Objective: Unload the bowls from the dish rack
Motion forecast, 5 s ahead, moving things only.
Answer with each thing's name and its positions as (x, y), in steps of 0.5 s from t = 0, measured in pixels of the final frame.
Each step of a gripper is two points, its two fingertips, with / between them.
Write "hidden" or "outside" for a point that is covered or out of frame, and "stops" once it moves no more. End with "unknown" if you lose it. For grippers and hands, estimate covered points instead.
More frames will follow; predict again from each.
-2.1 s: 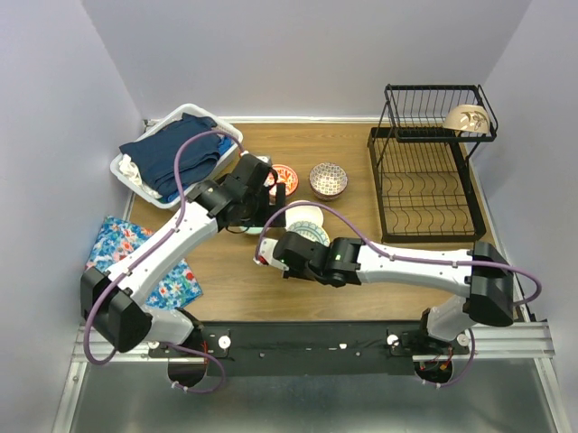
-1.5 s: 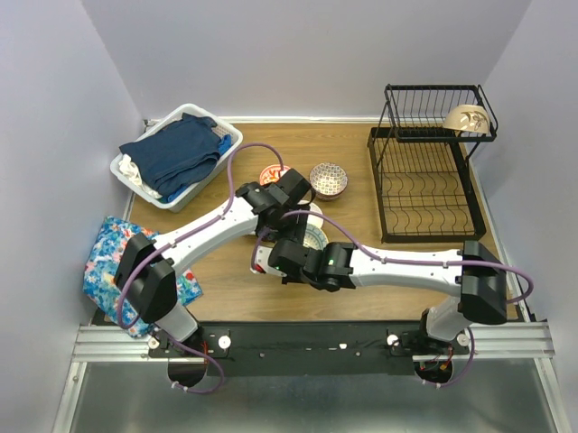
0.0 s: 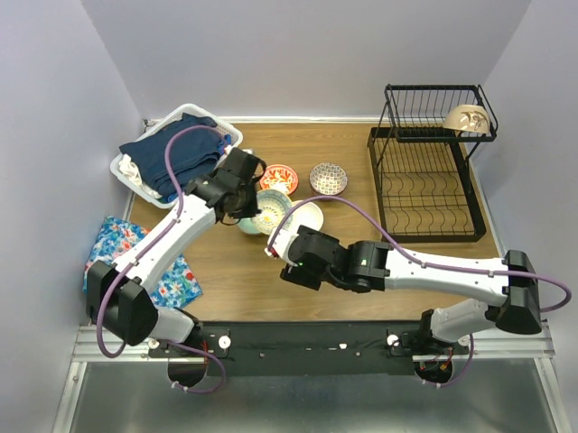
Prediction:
teal and yellow patterned bowl: (271, 211) (256, 213) stops
robot's left gripper: (254, 213)/(254, 213) (239, 216)/(239, 216) (232, 216)/(252, 209) (230, 219)/(241, 215) (238, 219)/(238, 218) (233, 222)/(245, 217) (204, 222)/(232, 216) (201, 224)/(232, 224) stops
robot's right gripper: (303, 270)/(314, 242) (310, 261)/(326, 236) (316, 264)/(334, 241) (317, 251)/(338, 231) (317, 250)/(338, 230) (320, 244)/(341, 225) (352, 173)/(381, 164) (431, 119)/(458, 132) (461, 111)/(475, 134) (463, 120)/(467, 144) (473, 113)/(470, 136)

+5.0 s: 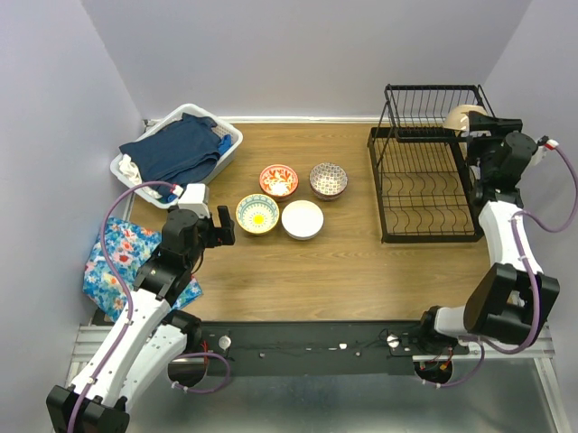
beige bowl: (467, 119) (467, 119) (467, 119) (467, 119) (467, 119) (467, 119) (467, 118) (467, 117) (469, 114) (468, 105) (472, 86)
robot's right gripper: (473, 113)/(470, 136) (476, 110)/(470, 132) (476, 110)/(469, 132) (476, 109)/(468, 131) (476, 108)/(467, 128) (476, 106)/(467, 125) (477, 103)/(469, 120) (474, 109)/(471, 113) (475, 101)/(473, 104) (473, 90)/(472, 93) (476, 72)/(475, 74)

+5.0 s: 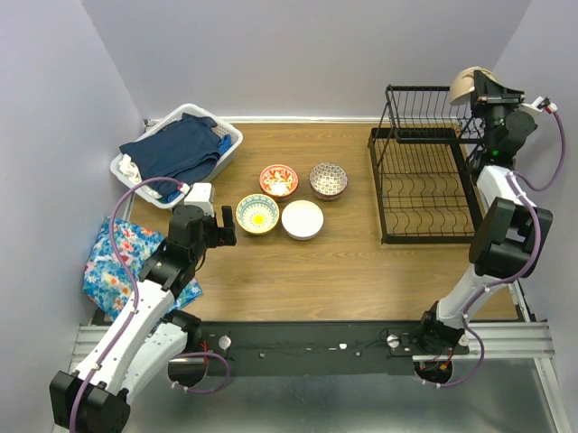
beige bowl: (472, 86) (461, 93) (431, 147) (419, 184) (393, 205) (352, 216) (343, 217) (324, 206) (307, 213) (304, 215) (303, 216)
robot's left gripper: (202, 223)/(233, 224) (202, 222)/(233, 224) (204, 221)/(235, 223) (204, 223)/(235, 224) (204, 223)/(235, 224) (204, 223)/(234, 224) (201, 223)/(232, 224) (200, 223)/(231, 223) (173, 218)/(206, 213) stops
robot's right gripper: (476, 72)/(475, 74) (461, 80)/(461, 82) (425, 130)/(425, 132) (403, 176)/(405, 177) (373, 207)/(375, 207) (331, 229)/(333, 228) (331, 232)/(333, 230) (313, 219)/(315, 217) (297, 227)/(299, 225) (291, 231)/(297, 223) (287, 232)/(296, 221)

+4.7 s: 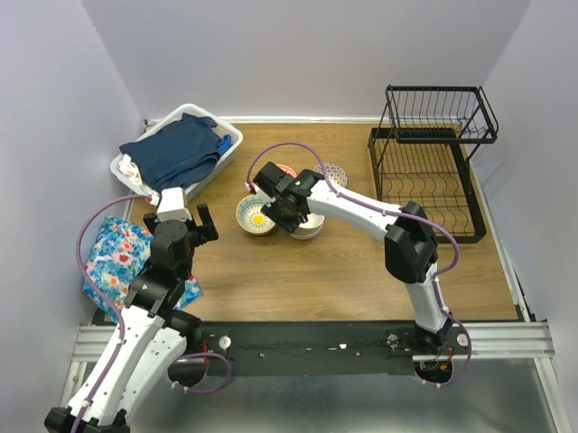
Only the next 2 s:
robot's left gripper: (174, 219)/(207, 214) (175, 220)/(208, 214) (170, 216)/(204, 210) (147, 227)/(183, 219) (127, 251)/(158, 238)
robot's right gripper: (289, 231)/(296, 221) (286, 231)/(297, 218) (299, 202)/(323, 190) (418, 177)/(453, 186) (457, 204)/(491, 216)

